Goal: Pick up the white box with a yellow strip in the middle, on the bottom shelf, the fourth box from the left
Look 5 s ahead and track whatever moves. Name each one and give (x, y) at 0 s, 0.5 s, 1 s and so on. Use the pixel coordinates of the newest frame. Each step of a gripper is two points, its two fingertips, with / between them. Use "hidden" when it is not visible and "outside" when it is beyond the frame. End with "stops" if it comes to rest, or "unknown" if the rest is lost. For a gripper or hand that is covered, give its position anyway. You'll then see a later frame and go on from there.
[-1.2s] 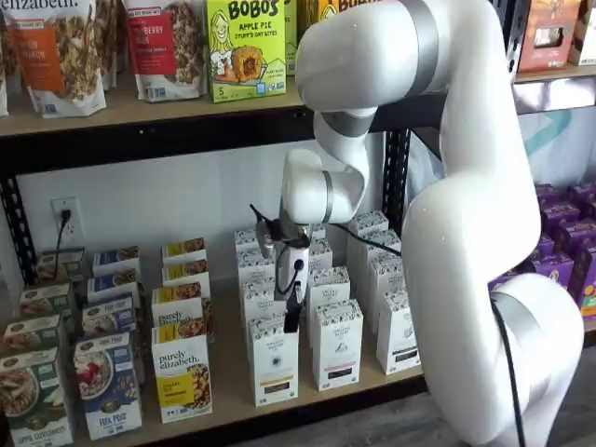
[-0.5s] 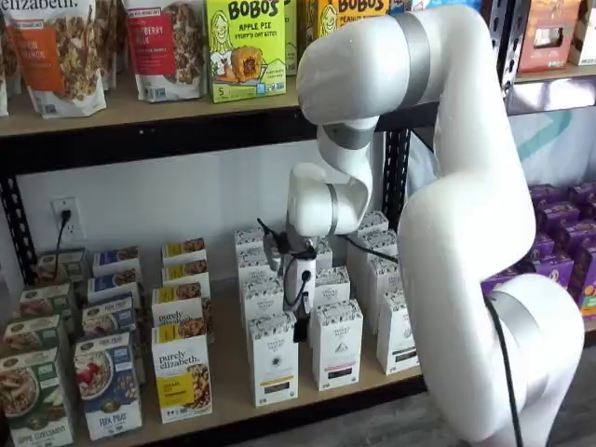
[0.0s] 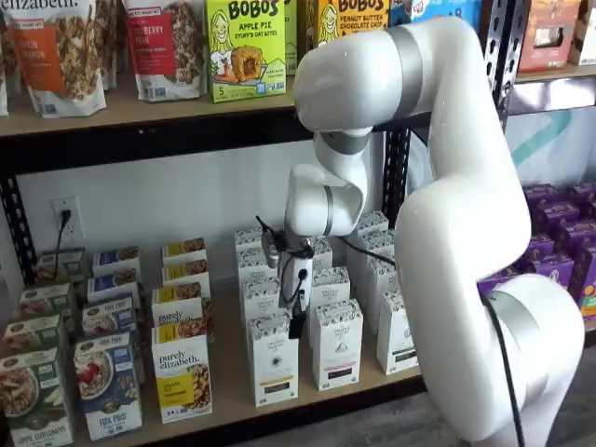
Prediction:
gripper: (294, 333)/(285, 306) (290, 334)/(281, 308) (285, 334)/(276, 307) (281, 336)/(273, 309) (285, 339)/(277, 313) (285, 342)/(277, 317) (286, 344)/(277, 318) (285, 343)/(278, 322) (283, 344)/(277, 324) stops

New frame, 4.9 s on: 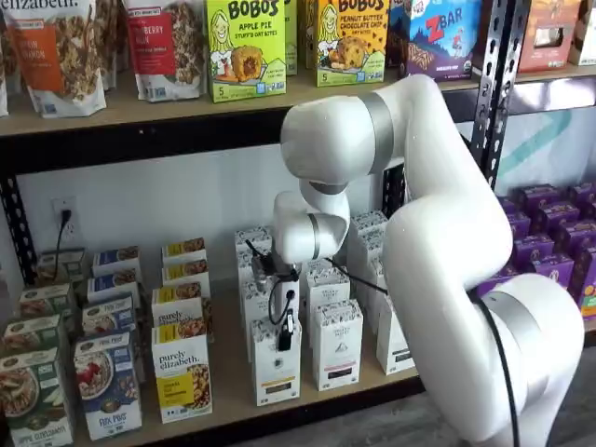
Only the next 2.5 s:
white box with yellow strip: (277, 360) (282, 367) (290, 375) (299, 381) (306, 384) (310, 387)
gripper: (284, 343)/(279, 328) (291, 347)/(286, 332) (300, 355)/(294, 339) (308, 362)/(302, 344) (316, 363)/(309, 344) (322, 366)/(314, 346)

